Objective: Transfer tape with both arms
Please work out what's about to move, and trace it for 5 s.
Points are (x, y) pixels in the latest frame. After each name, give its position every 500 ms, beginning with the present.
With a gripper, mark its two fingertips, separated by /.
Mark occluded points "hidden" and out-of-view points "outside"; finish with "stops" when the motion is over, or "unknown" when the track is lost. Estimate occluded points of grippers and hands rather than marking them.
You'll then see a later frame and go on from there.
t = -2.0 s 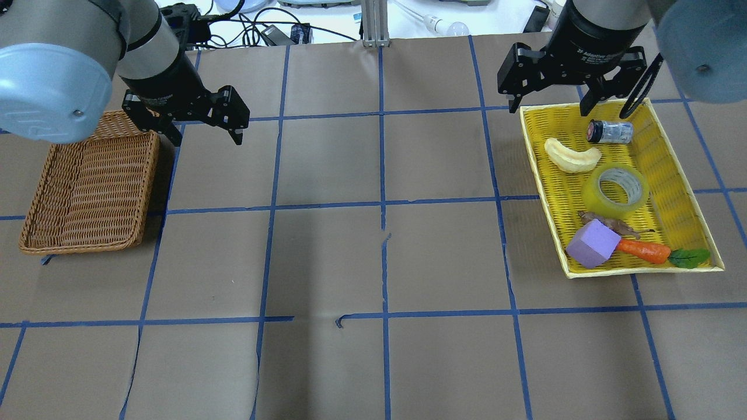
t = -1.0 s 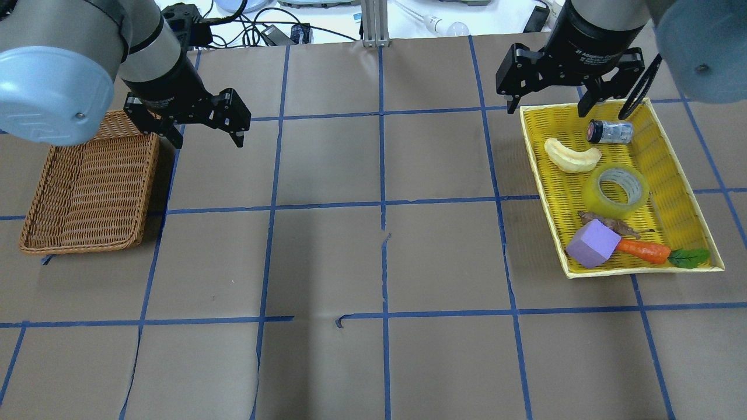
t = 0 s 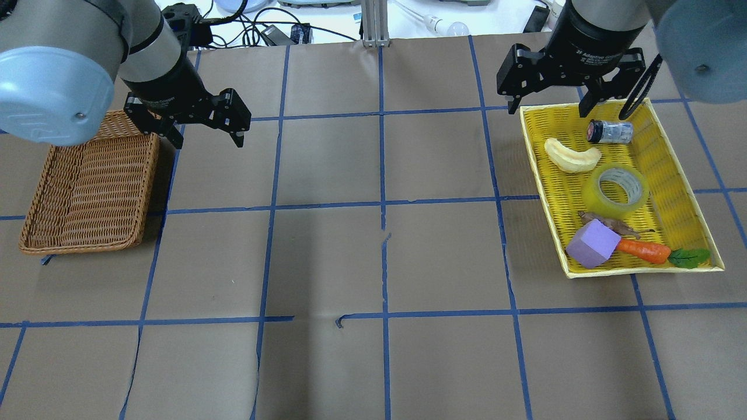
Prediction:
yellow tape roll: (615, 190) (615, 190) (615, 190) (615, 190) (615, 190) (615, 190) (615, 188) (614, 147) (569, 127) (465, 157) (381, 184)
robot's right gripper: (513, 108)/(578, 111) (513, 109)/(577, 111) (555, 108)/(616, 109) (607, 130)/(657, 127) (617, 159)/(658, 155) (624, 180)/(654, 175) (636, 181)/(645, 179) (645, 142)/(655, 140) (541, 125)/(551, 125) (435, 161)/(445, 161) (400, 182)/(409, 182)

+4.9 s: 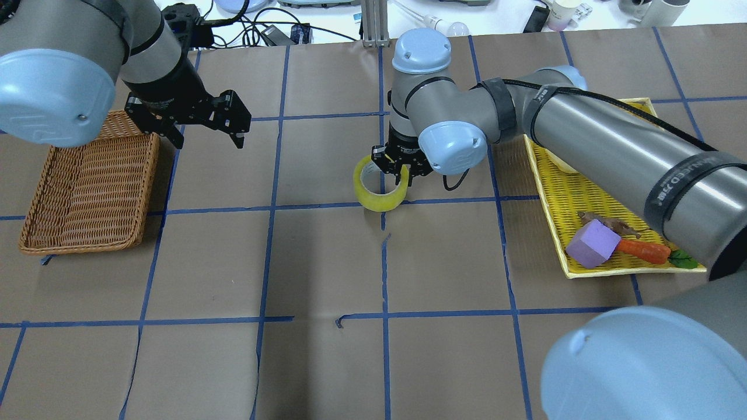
robot's left gripper: (184, 144)/(239, 143) (185, 145)/(240, 144) (190, 147)/(244, 146) (224, 152)/(276, 145) (291, 161)/(340, 152) (326, 168)/(371, 159) (334, 186)/(375, 179) (337, 192)/(377, 186) (340, 192)/(378, 187) (353, 193)/(367, 191) (348, 186)/(357, 185)
robot's right gripper: (401, 180)/(411, 180) (399, 185)/(412, 186) (392, 149)/(436, 152) (457, 115)/(513, 117) (500, 114)/(565, 113) (503, 108)/(568, 106) stops

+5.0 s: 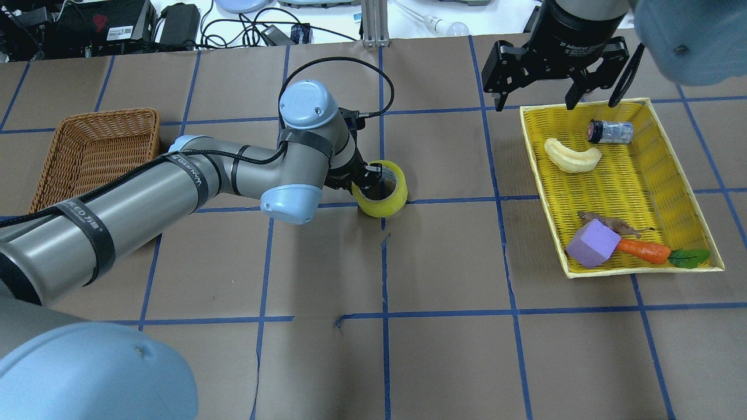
yellow tape roll: (379, 189) (317, 173) (254, 157) (172, 157) (138, 165) (101, 184) (100, 191) stops
robot's left gripper: (346, 185)/(355, 184) (292, 169)/(301, 168) (215, 153)/(224, 153) (142, 157)/(152, 158) (82, 175)/(91, 176) (68, 183)/(77, 184) (70, 180)/(80, 182) (57, 164)/(92, 168) (105, 137)/(149, 136) (145, 130)/(193, 124) (169, 130)/(222, 124)

